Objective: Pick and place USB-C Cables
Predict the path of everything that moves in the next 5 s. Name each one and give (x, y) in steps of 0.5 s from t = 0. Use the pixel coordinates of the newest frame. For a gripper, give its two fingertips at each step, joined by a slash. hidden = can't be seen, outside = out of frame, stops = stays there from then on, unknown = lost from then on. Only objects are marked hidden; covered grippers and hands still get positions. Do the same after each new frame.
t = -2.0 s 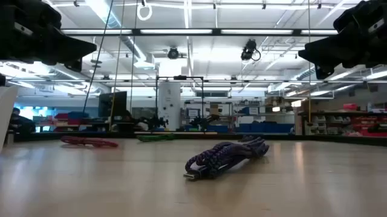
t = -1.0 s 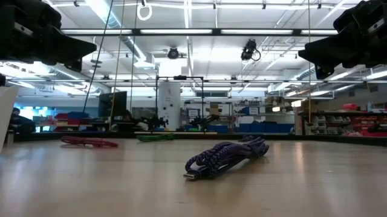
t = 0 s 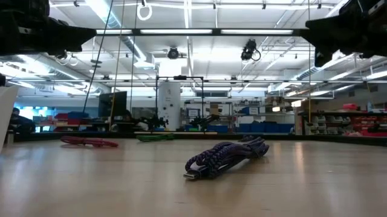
teal braided cable bundle: hidden hidden hidden hidden hidden hidden hidden hidden hidden (140, 4) (125, 11)
robot's left gripper: (95, 32)/(95, 32) (95, 29)/(95, 28) (103, 33)/(102, 31) (107, 19)/(109, 10) (120, 20)/(119, 9) (114, 37)/(111, 25) (112, 45)/(108, 31) (117, 29)/(112, 15) outside outside outside
robot's right gripper: (304, 26)/(298, 33) (308, 3)/(302, 12) outside (280, 29)/(283, 35) (380, 77)/(386, 78) outside outside (370, 142)/(370, 142) outside outside outside

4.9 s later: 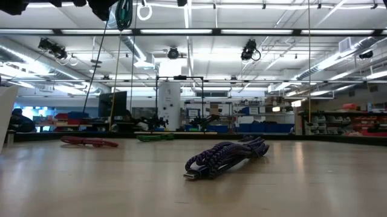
teal braided cable bundle: (124, 11) (128, 12) (131, 17) (114, 22) (66, 15) (41, 17) (24, 38) (7, 71) hidden hidden hidden
robot's left gripper: outside (142, 6)/outside (141, 12)/(141, 10) (117, 33)/(117, 31) (47, 15)/(48, 11) outside outside outside outside outside (5, 26)/(0, 1)
robot's right gripper: outside outside outside (154, 3)/(156, 19) (208, 63)/(206, 69) (214, 85)/(213, 87) (217, 87)/(216, 90) (224, 87)/(221, 90) (226, 86)/(224, 90) (228, 84)/(225, 88) (233, 86)/(228, 90)

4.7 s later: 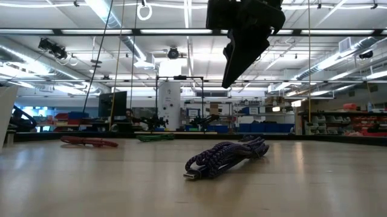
purple braided cable bundle: (226, 158) (226, 158) (226, 158) (226, 158) (212, 128) (188, 79) (165, 30) (156, 19) (154, 27) (148, 48) (142, 37)
robot's left gripper: outside (58, 32)/(52, 16) (110, 37)/(105, 32) (114, 36)/(110, 29) (102, 33)/(96, 24) (99, 28)/(94, 18) outside (112, 5)/outside (113, 6)/outside (115, 8)/outside (111, 40)/(95, 29)
robot's right gripper: (228, 84)/(225, 88) (254, 81)/(241, 89) (253, 65)/(225, 69) (269, 155)/(242, 152) (250, 155)/(247, 154) (194, 94)/(193, 94) (180, 25)/(180, 26) (181, 30)/(180, 30) (178, 50)/(178, 51) (163, 58)/(163, 59) (155, 51)/(155, 52)

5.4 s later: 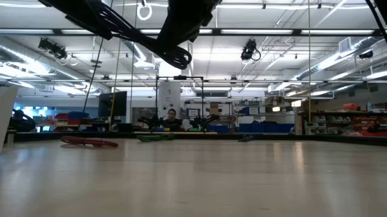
purple braided cable bundle: (143, 37) (144, 37) (134, 35) (119, 30) hidden hidden hidden hidden hidden hidden hidden
robot's left gripper: (111, 37)/(101, 29) (114, 30)/(107, 22) (107, 30)/(106, 28) (27, 7)/(23, 3) outside outside outside outside outside outside (32, 56)/(1, 46)
robot's right gripper: (157, 52)/(157, 53) (158, 53)/(158, 54) (159, 49)/(159, 52) (184, 53)/(180, 64) (190, 54)/(185, 66) (190, 54)/(185, 65) (189, 54)/(186, 66) (192, 56)/(188, 67) (193, 56)/(190, 68) stops

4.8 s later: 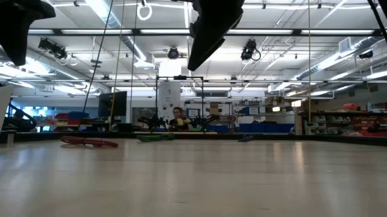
robot's left gripper: (21, 67)/outside (81, 19)/(60, 3) outside outside outside (82, 18)/(84, 18) (104, 33)/(107, 38) (141, 48)/(138, 47) (170, 57)/(167, 50) (161, 52)/(156, 44) (159, 62)/(156, 53)
robot's right gripper: (195, 62)/(192, 71) (193, 67)/(192, 72) (193, 85)/(193, 86) (174, 82)/(173, 84) (185, 89)/(182, 90) (218, 108)/(217, 108) (245, 124)/(250, 124) (246, 124)/(244, 124) (253, 125)/(248, 124) (250, 125)/(245, 123) (253, 137)/(246, 134)

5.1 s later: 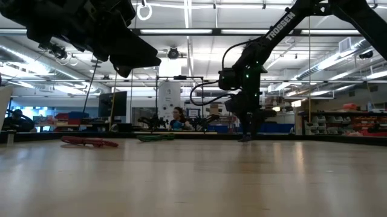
dark blue cable bundle: (247, 139) (247, 139) (248, 139) (254, 139) (252, 137) (210, 99) (174, 63) (160, 40) (153, 30) (152, 27) (152, 27)
robot's left gripper: (159, 61)/(156, 53) (158, 61)/(154, 52) (159, 59)/(155, 49) (164, 53)/(161, 43) (164, 45)/(160, 34) (158, 24)/(152, 9) outside outside outside outside (131, 0)/outside
robot's right gripper: (253, 136)/(245, 133) (249, 137)/(241, 134) (253, 142)/(245, 139) (252, 142)/(249, 141) (252, 141)/(252, 141) (197, 97)/(197, 97) (170, 63)/(170, 63) (156, 38)/(156, 38) (148, 21)/(148, 21) (144, 14)/(144, 14) (146, 17)/(146, 17)

